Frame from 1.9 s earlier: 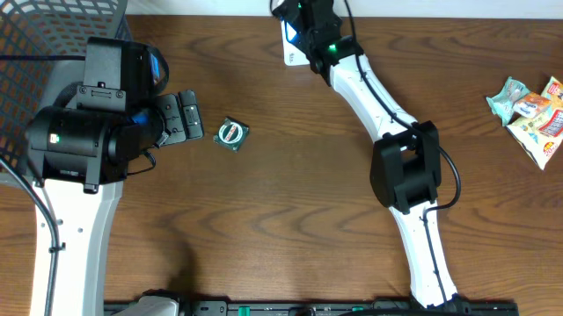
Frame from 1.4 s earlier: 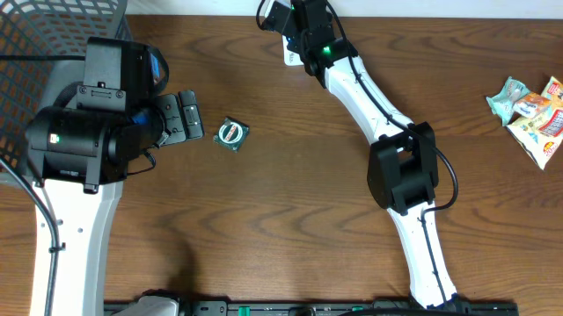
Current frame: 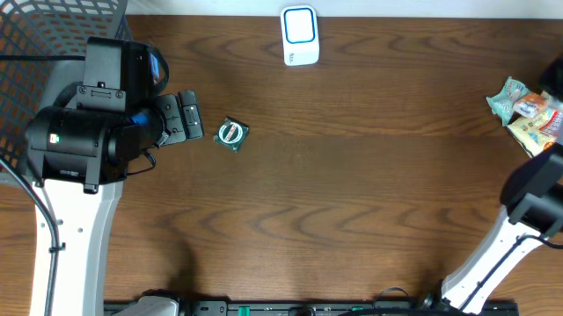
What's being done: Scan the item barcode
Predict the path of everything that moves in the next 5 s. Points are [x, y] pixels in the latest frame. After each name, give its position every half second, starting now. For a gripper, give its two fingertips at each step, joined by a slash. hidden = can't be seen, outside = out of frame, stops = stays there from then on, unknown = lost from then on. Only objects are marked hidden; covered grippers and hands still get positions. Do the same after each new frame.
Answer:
dark green square box with white ring label: [231, 133] [231, 133] [231, 133] [231, 133] [231, 133] [231, 133] [230, 134] [227, 135] [267, 138] [295, 140] [300, 140]
small teal tissue pack: [554, 104] [550, 122] [549, 120] hidden [550, 118] stops
robot's right gripper: outside [560, 111]/outside [541, 86]/outside [413, 29]/[444, 37] [252, 89]/[278, 77] [213, 122]/[239, 114] [223, 122]/[252, 124] [219, 134]/[247, 136] [259, 141]/[285, 138] [292, 137]/[320, 124] [288, 149]/[310, 136]

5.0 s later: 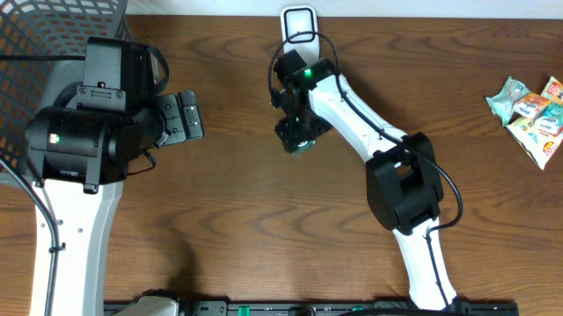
dark green square box with white ring label: [300, 140] [299, 137] hidden [301, 138] hidden [320, 125] [321, 125] [321, 126] [320, 127] [318, 132] [308, 136]
robot's right gripper: [288, 149]/[310, 136] [310, 161]/[329, 151] [297, 167]/[306, 164] [274, 150]/[275, 150] [308, 149]/[308, 149] [337, 133]/[349, 130] [300, 109]/[337, 105] [304, 121]/[334, 120] [309, 123]/[337, 123] [313, 129]/[335, 129] [291, 139]/[309, 145]

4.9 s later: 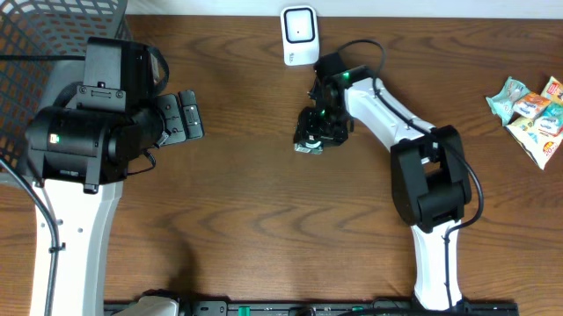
dark green square box with white ring label: [310, 141] [302, 116] [304, 104] [302, 101] [298, 91] [296, 50] hidden hidden hidden hidden [526, 101]
robot's right gripper: [297, 140]/[316, 144] [294, 108]/[301, 126] [298, 93]/[302, 115] [298, 93]/[302, 115] [288, 79]/[295, 93] [291, 48]/[305, 56] outside/[320, 2] [291, 12]/[311, 14] [320, 23]/[340, 25] [471, 42]/[492, 50] [538, 75]/outside

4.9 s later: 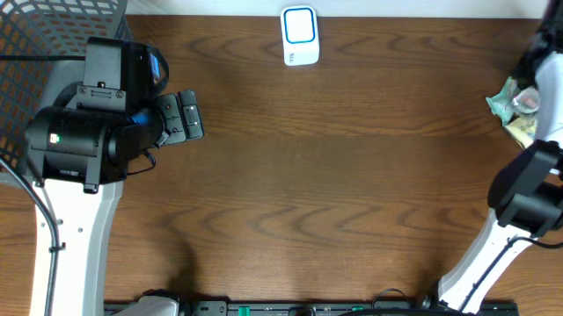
robot's right gripper: [534, 73]/outside [520, 80]/[557, 107] [496, 70]/[536, 106] [413, 151]/[460, 169] [401, 169]/[445, 187] [401, 164]/[446, 180] [385, 179]/[429, 172] [386, 180]/[431, 169] [391, 181]/[438, 171] [393, 183]/[440, 175] [397, 181]/[445, 177]

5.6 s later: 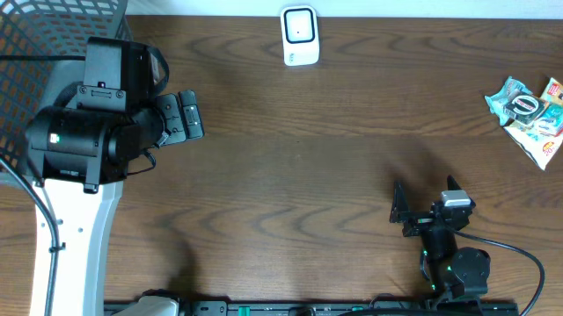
robot's left gripper: [138, 125]/[193, 114] [138, 125]/[193, 114] [138, 125]/[193, 114] [136, 129]/[192, 118] [142, 162]/[195, 151] [160, 179]/[209, 182] [153, 197]/[202, 201] [145, 182]/[193, 182] [145, 176]/[192, 176] [150, 177]/[196, 177] [151, 179]/[197, 180]

